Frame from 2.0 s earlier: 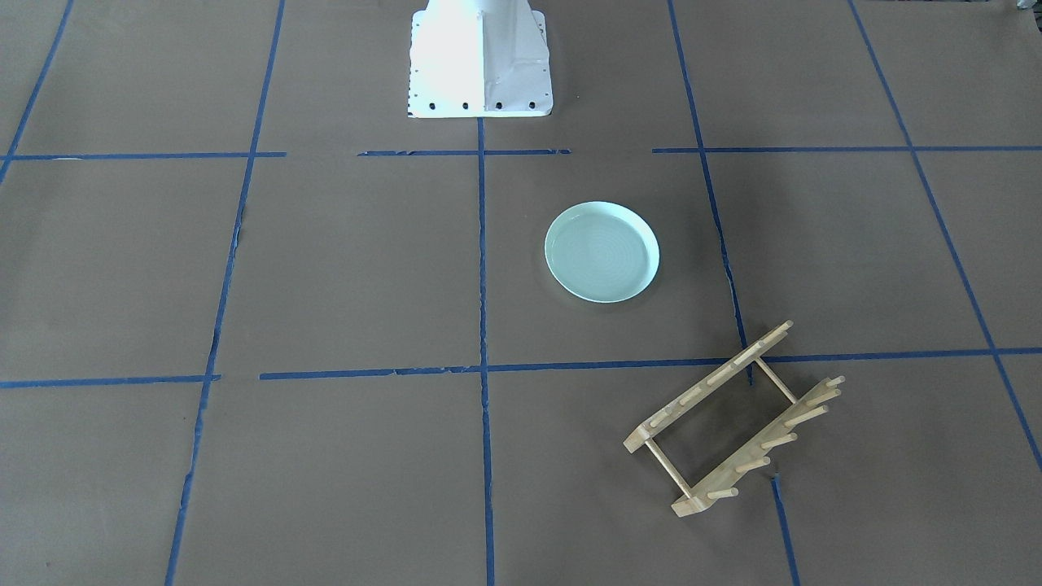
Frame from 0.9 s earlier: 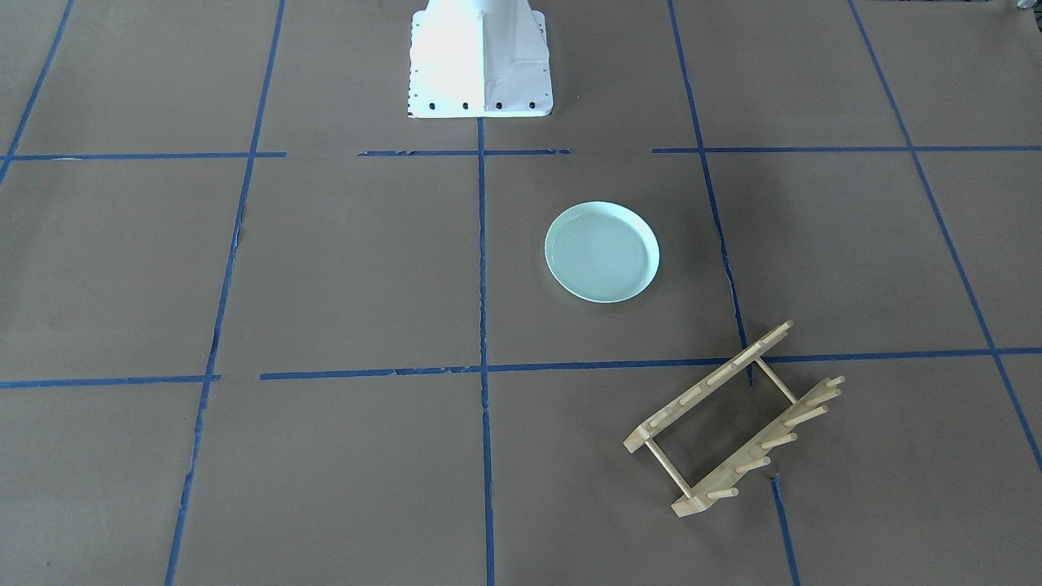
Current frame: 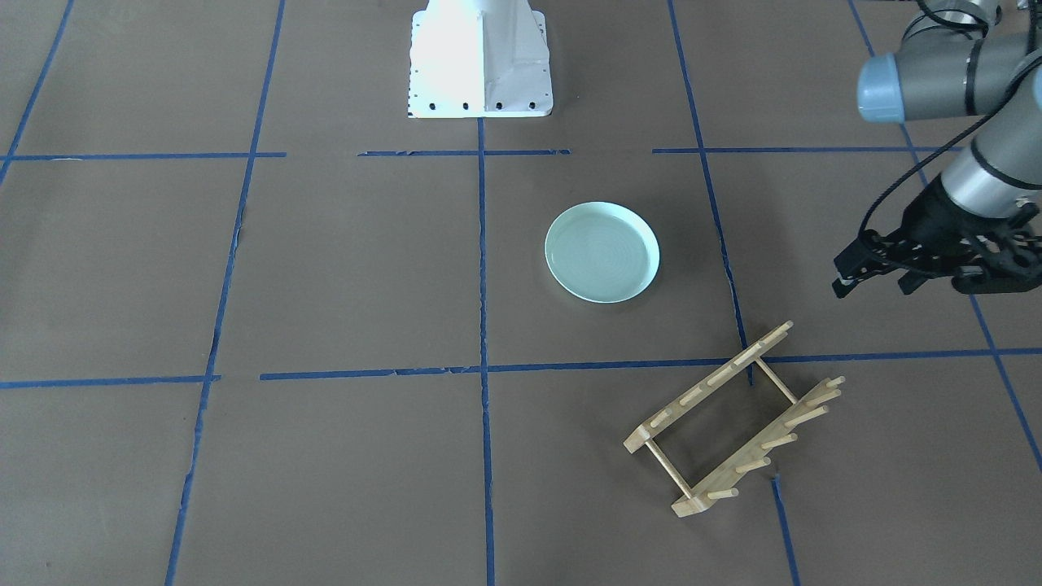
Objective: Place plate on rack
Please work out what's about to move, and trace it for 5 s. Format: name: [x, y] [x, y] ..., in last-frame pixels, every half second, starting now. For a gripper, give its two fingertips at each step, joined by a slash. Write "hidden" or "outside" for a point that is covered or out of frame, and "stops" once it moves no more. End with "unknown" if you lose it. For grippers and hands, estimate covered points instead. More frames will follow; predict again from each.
light blue plate: [602, 252] [602, 252] [602, 252] [602, 252] [602, 252] [602, 252] [604, 251] [600, 251] [577, 252] [592, 260] [631, 272]
robot's left gripper: [898, 289]/[837, 291] [734, 268]/[680, 286] [624, 252]/[577, 280] [583, 262]/[540, 295] [580, 274]/[550, 297] [575, 277]/[555, 292] [573, 275]/[554, 289] [562, 282]/[562, 282] [538, 263]/[537, 264] [498, 249]/[497, 249] [539, 245]/[538, 245]

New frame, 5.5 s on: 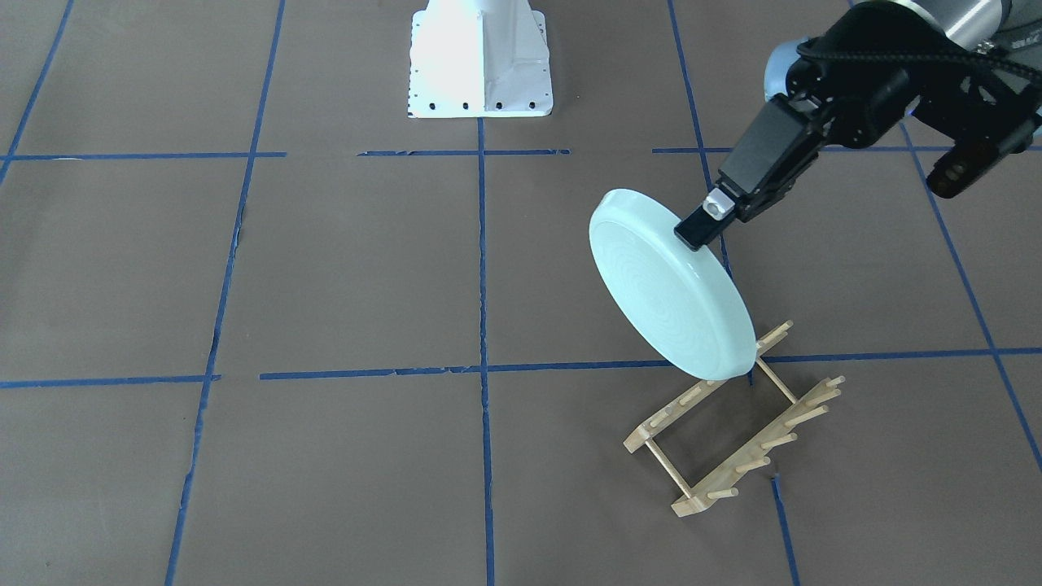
light blue plate: [672, 285] [721, 344] [769, 403] [783, 429] [771, 432] [759, 434] [747, 436] [739, 438] [730, 440] [715, 441] [715, 441]
robot's left gripper: [681, 244]/[681, 243] [808, 351]/[809, 350] [839, 410]/[839, 410] [797, 414]/[797, 414] [781, 416]/[781, 416] [772, 419]/[772, 419] [758, 425]/[758, 425] [743, 427]/[742, 428] [738, 427]/[738, 427] [743, 426]/[738, 428] [770, 380]/[739, 384]

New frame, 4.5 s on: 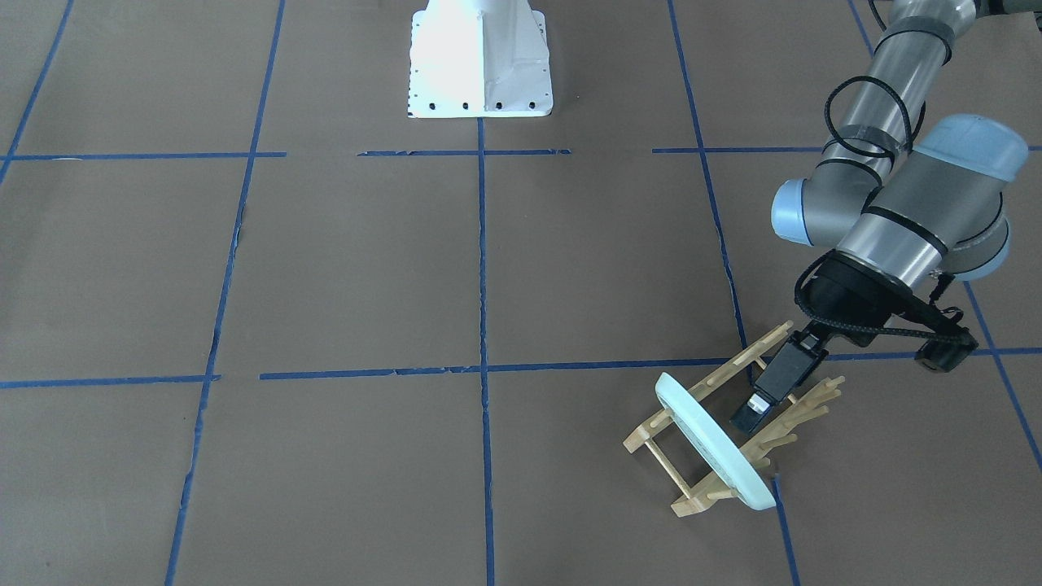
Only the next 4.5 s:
robot's left gripper: [742, 427]/[738, 429] [764, 385]/[736, 389] [873, 345]/[820, 344] outside/[977, 296] outside outside outside outside stops

